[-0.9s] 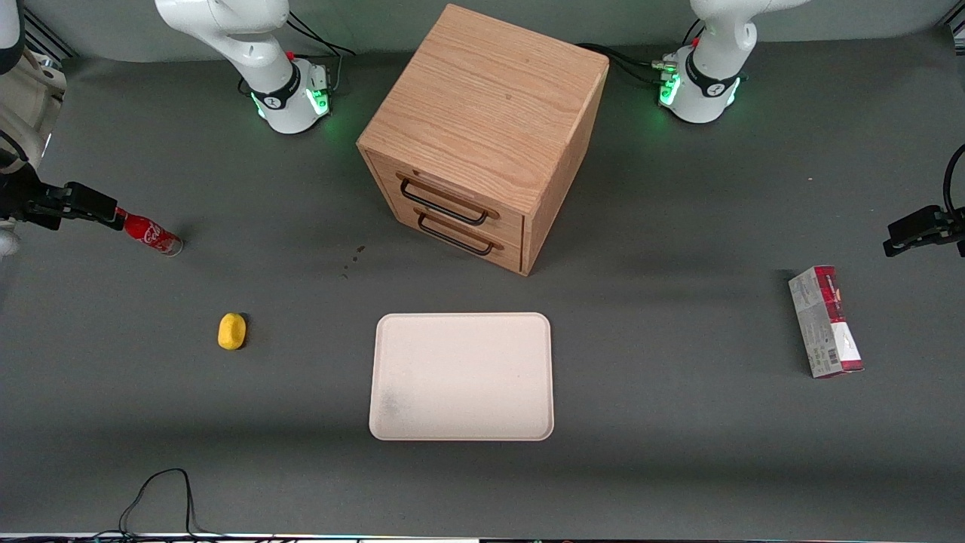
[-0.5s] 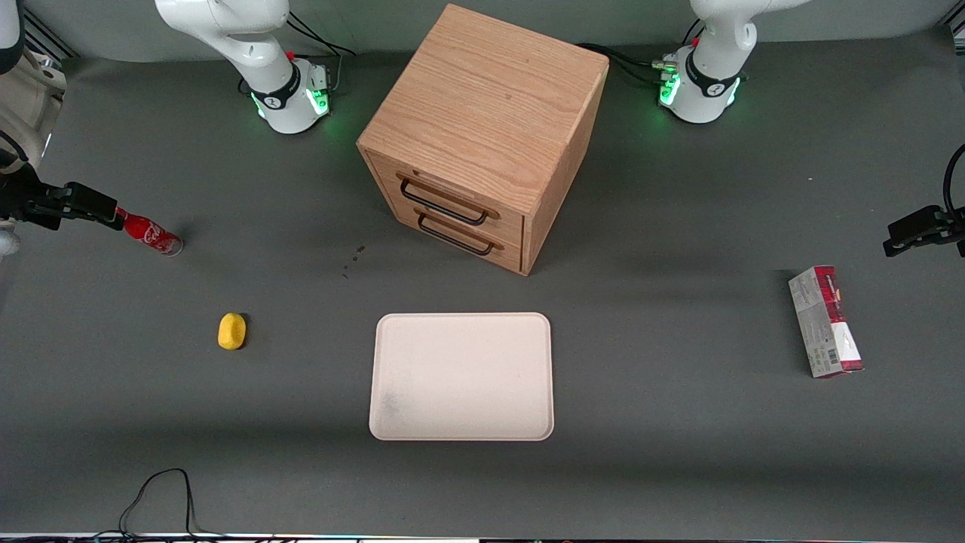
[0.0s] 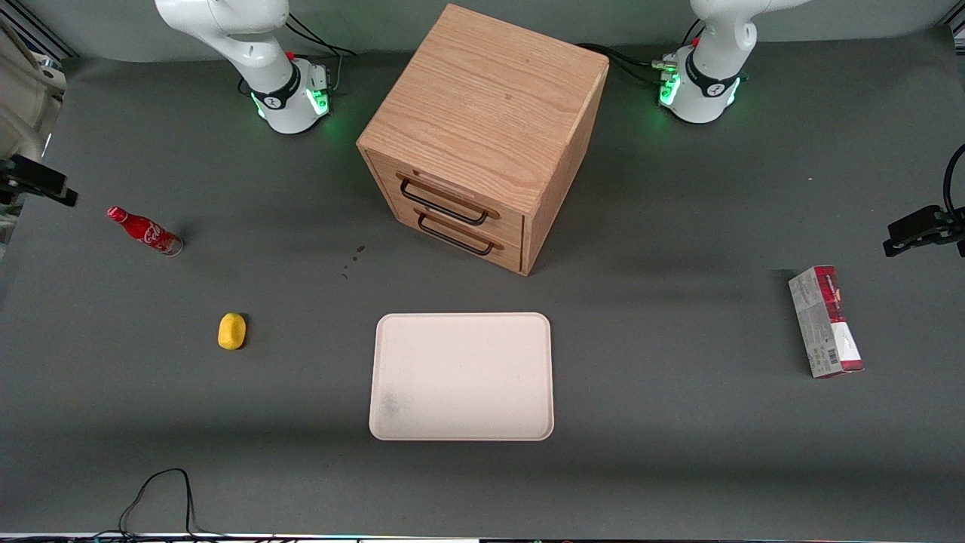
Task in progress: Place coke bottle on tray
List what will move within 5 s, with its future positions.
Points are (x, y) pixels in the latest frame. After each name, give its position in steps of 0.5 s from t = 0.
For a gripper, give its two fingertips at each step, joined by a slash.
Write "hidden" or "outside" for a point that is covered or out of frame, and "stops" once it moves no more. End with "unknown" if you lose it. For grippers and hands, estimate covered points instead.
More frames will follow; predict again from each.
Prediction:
red coke bottle: (149, 232) (149, 232) (149, 232) (149, 232) (149, 232) (149, 232) (149, 232) (149, 232) (144, 229) (65, 217) (126, 251)
gripper: (20, 202)/(79, 203) outside/(45, 147) outside/(22, 131) (32, 188)/(80, 184) (71, 208)/(114, 206) (90, 213)/(131, 210) (98, 218)/(138, 215) (114, 221)/(135, 219) (113, 219)/(126, 217) (12, 200)/(31, 197) outside

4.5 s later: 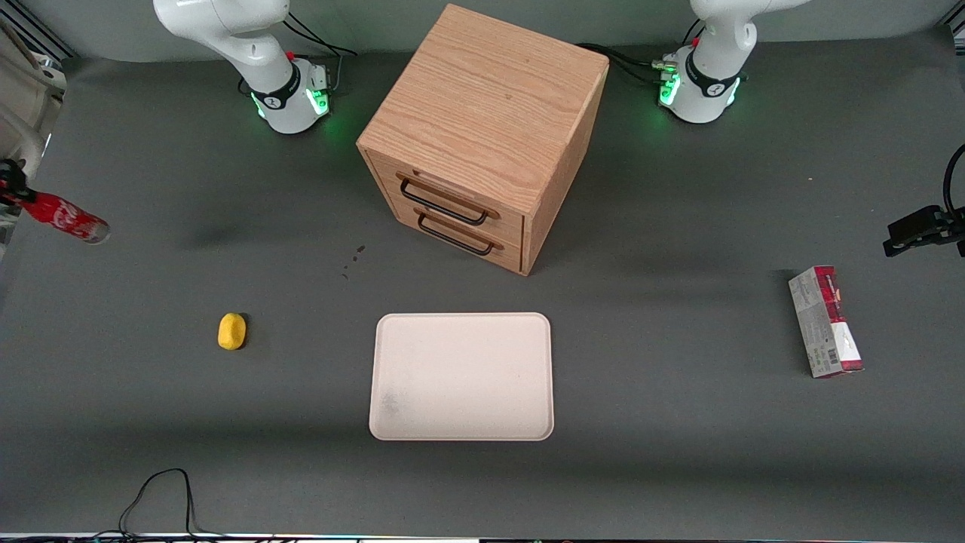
red coke bottle: (63, 216) (124, 250) (184, 285) (278, 301) (346, 329) (370, 369) (383, 388) stops
gripper: (16, 201)/(34, 199) outside (60, 260)/(83, 249) (253, 287)/(273, 279) (326, 300)/(345, 294) (342, 364)/(359, 360) (362, 382)/(377, 378) (361, 388)/(386, 382) (314, 349)/(367, 339) (226, 265)/(287, 258) (133, 220)/(192, 221)

